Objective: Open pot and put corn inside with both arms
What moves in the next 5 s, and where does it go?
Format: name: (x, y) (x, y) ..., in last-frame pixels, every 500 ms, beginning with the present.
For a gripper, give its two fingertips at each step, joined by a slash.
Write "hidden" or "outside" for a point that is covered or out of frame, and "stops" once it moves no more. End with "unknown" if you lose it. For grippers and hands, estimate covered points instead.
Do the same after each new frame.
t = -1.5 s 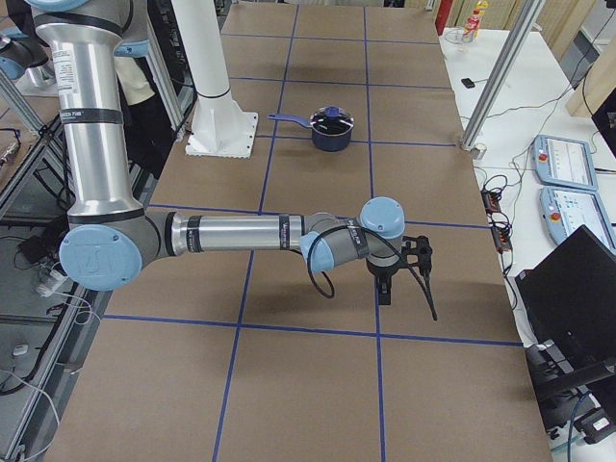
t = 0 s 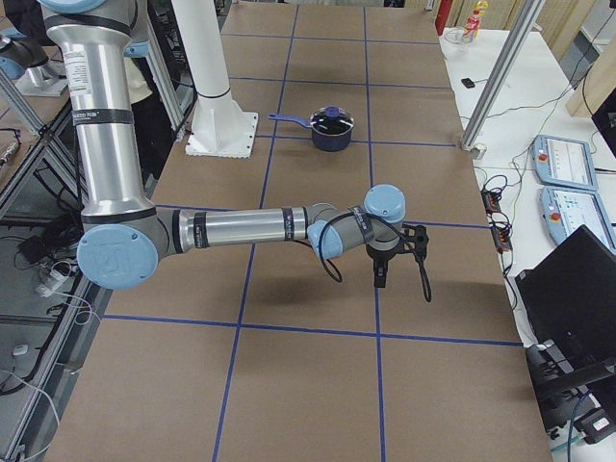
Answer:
robot's left gripper: outside outside outside (378, 12)/(383, 14) (373, 28)/(380, 32) (363, 47)/(370, 52) (355, 60)/(362, 67) (356, 66)/(363, 73) (357, 67)/(364, 74) (356, 68)/(363, 76) (354, 71)/(360, 79)
robot's right gripper: (380, 253)/(379, 282) (378, 238)/(374, 265) (376, 226)/(369, 252) (364, 223)/(356, 247) (347, 218)/(338, 241) (338, 220)/(329, 241) (329, 225)/(320, 245) (323, 232)/(314, 252) (324, 230)/(315, 249) (326, 229)/(319, 246) (327, 232)/(322, 244)

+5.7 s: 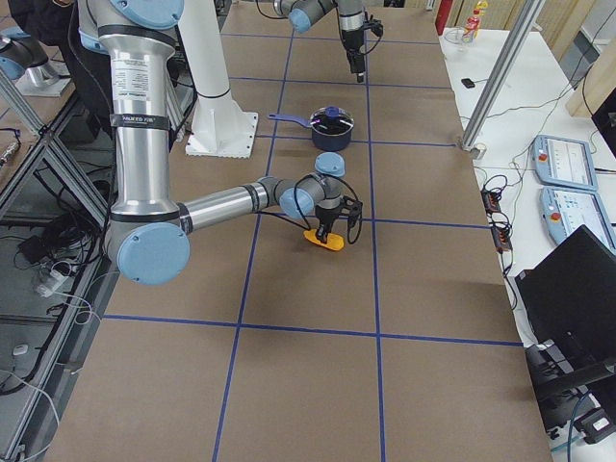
yellow corn cob: (324, 240) (334, 233) (343, 227) (350, 222) (351, 222) (351, 222) (351, 222) (351, 222) (354, 215) (365, 182) (362, 155)
glass lid with blue knob: (331, 118) (331, 118) (331, 118) (331, 118) (331, 118) (331, 118) (331, 118) (332, 118) (329, 110) (332, 91) (337, 77)
robot's left gripper: (354, 73)/(360, 82) (353, 76)/(359, 85) (348, 88)/(353, 99) (341, 100)/(345, 112) (336, 104)/(339, 116) (333, 106)/(335, 118) (332, 108)/(333, 120) (332, 110)/(333, 119) (330, 102)/(331, 111) (332, 81)/(331, 89) (340, 68)/(338, 76)
robot's right gripper: (327, 234)/(324, 242) (335, 228)/(331, 236) (346, 220)/(342, 228) (353, 216)/(349, 225) (354, 216)/(349, 225) (354, 216)/(350, 225) (354, 216)/(350, 225) (354, 216)/(350, 225) (356, 210)/(352, 219) (368, 179)/(364, 187) (370, 147)/(365, 154)

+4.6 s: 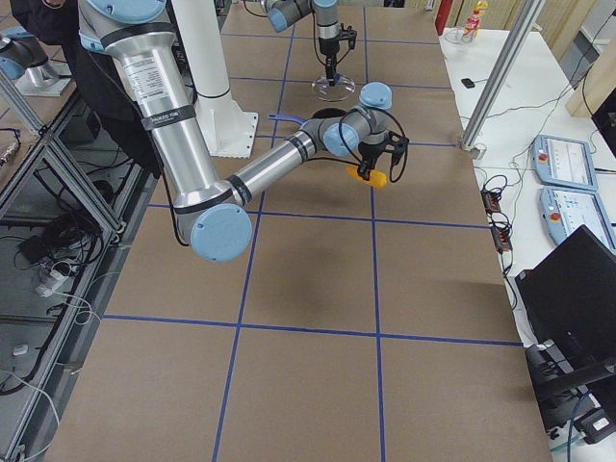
yellow corn cob: (367, 175) (361, 151) (353, 134) (343, 128) (333, 122) (329, 123) (329, 128) stops
glass lid with blue knob: (333, 87) (338, 74) (341, 65) stops
robot's left gripper: (334, 77)/(332, 86) (341, 67)/(339, 74) (347, 56)/(343, 63) (347, 50)/(343, 56) (345, 46)/(341, 52) (342, 44)/(338, 51) (342, 45)/(338, 51) (341, 46)/(338, 52) stops
robot's right gripper: (370, 172)/(366, 180) (369, 143)/(364, 150) (358, 126)/(354, 133) (347, 116)/(343, 123) (334, 117)/(330, 124) (332, 115)/(329, 121) (334, 115)/(331, 122) (338, 108)/(332, 122) (347, 102)/(340, 117) (349, 101)/(343, 117) (357, 101)/(350, 117)

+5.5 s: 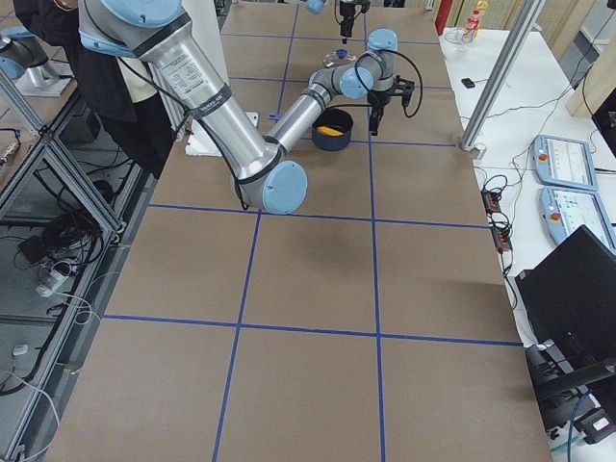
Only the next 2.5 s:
robot's left gripper: (348, 37)/(344, 44) (356, 18)/(350, 25) (357, 8)/(351, 15) (357, 3)/(351, 10) outside/(353, 3) outside
robot's right gripper: (379, 116)/(373, 134) (395, 155)/(394, 177) (395, 194)/(395, 219) (383, 234)/(383, 262) (372, 262)/(371, 292) (374, 266)/(372, 297)

